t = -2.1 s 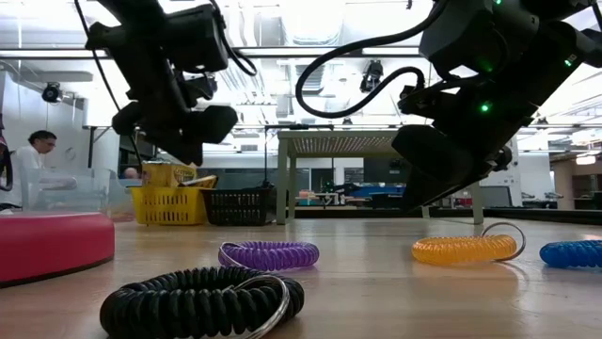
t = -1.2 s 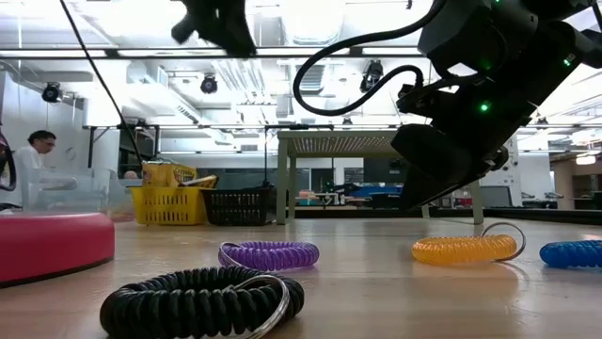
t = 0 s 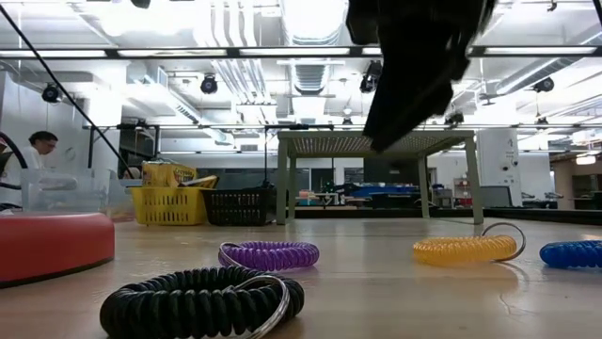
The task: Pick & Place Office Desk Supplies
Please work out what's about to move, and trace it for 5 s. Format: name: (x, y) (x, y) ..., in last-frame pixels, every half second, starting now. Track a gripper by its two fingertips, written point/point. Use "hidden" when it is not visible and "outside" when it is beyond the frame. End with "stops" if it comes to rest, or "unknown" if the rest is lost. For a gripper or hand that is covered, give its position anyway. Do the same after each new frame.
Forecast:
orange coil keychain: (466, 249) (466, 249) (466, 249) (466, 249) (469, 250) (473, 250) (461, 242) (445, 232) (428, 221) (347, 131) (280, 92)
robot's right gripper: (373, 139)/(379, 151) (411, 66)/(417, 91) (471, 96)/(473, 119) (485, 175)/(493, 186) (474, 217)/(478, 223) (476, 252)/(476, 252) (474, 256)/(469, 252) (469, 254)/(468, 253) (449, 239)/(449, 239) (351, 119)/(352, 119) (290, 95)/(292, 95)

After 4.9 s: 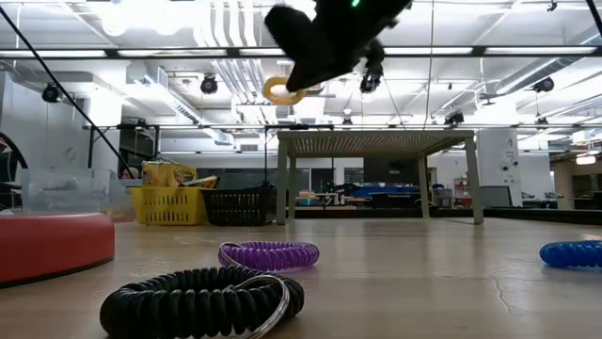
orange coil keychain: (285, 90) (261, 98) (245, 118) (230, 138) (234, 157) (238, 170) (238, 176) (241, 178) (244, 179) (245, 189) (244, 213)
robot's right gripper: (293, 89)/(294, 89) (267, 98)/(268, 98) (252, 137)/(253, 136) (239, 130)/(241, 130) (237, 150)/(239, 150) (245, 169)/(247, 169) (246, 173)/(247, 173) (259, 168)/(261, 167) (256, 174)/(258, 173) (250, 175)/(263, 172) (241, 179)/(257, 175)

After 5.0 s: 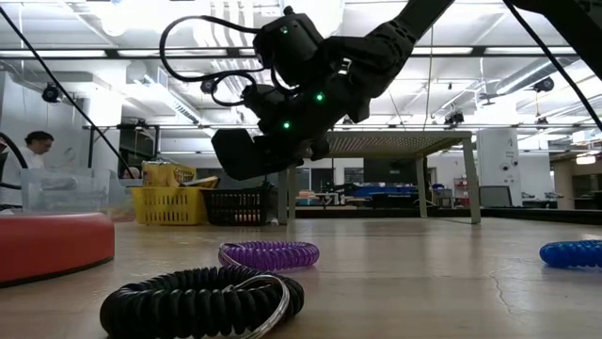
purple coil keychain: (269, 255) (269, 255) (269, 255) (269, 255) (269, 255) (269, 255) (269, 255) (269, 255) (273, 255) (283, 254) (293, 254)
robot's right gripper: (241, 179)/(257, 175) (245, 173)/(261, 169) (229, 102)/(245, 103) (298, 37)/(300, 60) (309, 182)/(305, 184) (269, 171)/(270, 177) (288, 218)/(288, 220) (284, 178)/(286, 182) (279, 233)/(280, 235) (307, 252)/(306, 251) (306, 251)/(306, 250)

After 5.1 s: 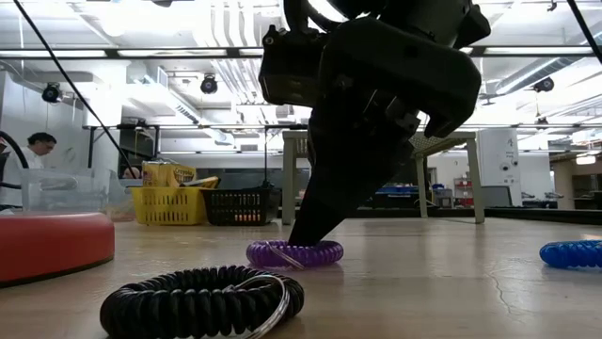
purple coil keychain: (294, 254) (286, 179) (282, 121) (267, 96) (233, 120) (223, 140) (221, 159) (221, 173) (232, 169) (242, 181) (247, 192)
robot's right gripper: (305, 250)/(305, 250) (292, 169)/(292, 170) (288, 56)/(289, 56) (273, 88)/(274, 88) (242, 112)/(243, 112) (232, 131)/(233, 131) (220, 147)/(221, 148) (231, 164)/(233, 164) (243, 159)/(244, 159) (259, 180)/(260, 180) (254, 184)/(261, 184)

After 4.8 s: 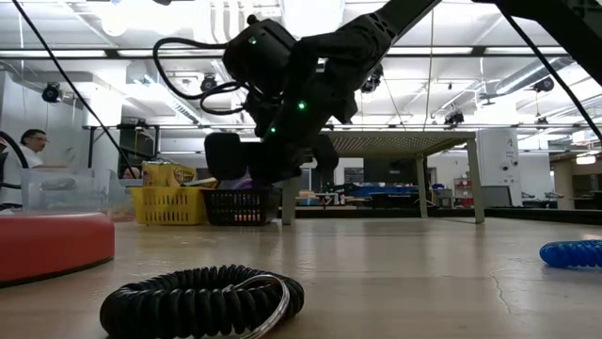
purple coil keychain: (248, 186) (246, 198) (245, 209) stops
robot's right gripper: (257, 183)/(259, 183) (249, 185)/(263, 184) (234, 162)/(250, 161) (238, 115)/(249, 114) (374, 43)/(367, 59) outside/(593, 55) outside outside outside outside outside

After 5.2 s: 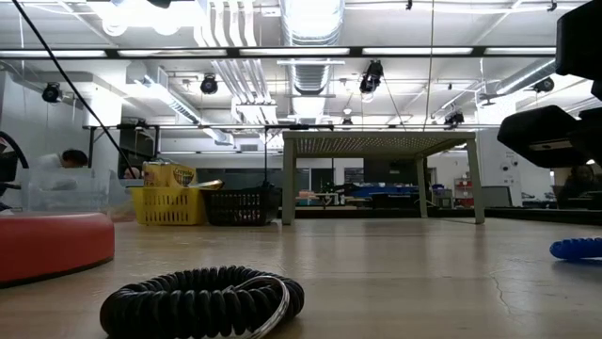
blue coil keychain: (594, 249) (454, 150) (338, 86) (288, 123) (245, 165) (221, 193) (226, 205) (230, 217) (220, 231) stops
robot's right gripper: outside (492, 149)/(485, 148) (330, 94)/(331, 94) (286, 105)/(287, 106) (237, 177)/(239, 177) (220, 204)/(223, 204) (239, 226)/(241, 226) (222, 218)/(226, 218) (209, 203)/(223, 205) (245, 60)/(250, 71) (376, 17)/(375, 27)

